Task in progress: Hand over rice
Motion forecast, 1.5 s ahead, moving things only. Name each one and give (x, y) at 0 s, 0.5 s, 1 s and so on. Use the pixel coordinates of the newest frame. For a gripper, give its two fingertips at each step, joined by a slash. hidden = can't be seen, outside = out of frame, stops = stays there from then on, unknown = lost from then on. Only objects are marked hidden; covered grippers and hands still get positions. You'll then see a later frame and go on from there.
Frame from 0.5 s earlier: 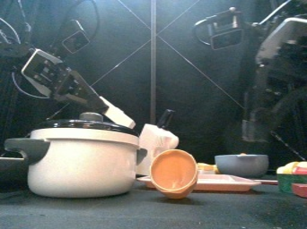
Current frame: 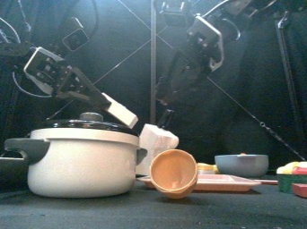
white rice box: (118, 111) (121, 107) (122, 105) (121, 105)
left gripper: (109, 106)/(112, 106) (111, 103)/(114, 103) (112, 101)/(115, 101) (112, 100)/(115, 100)
right gripper: (162, 103)/(158, 100) (133, 109)/(142, 113) (125, 112)/(139, 112) (125, 112)/(134, 110)

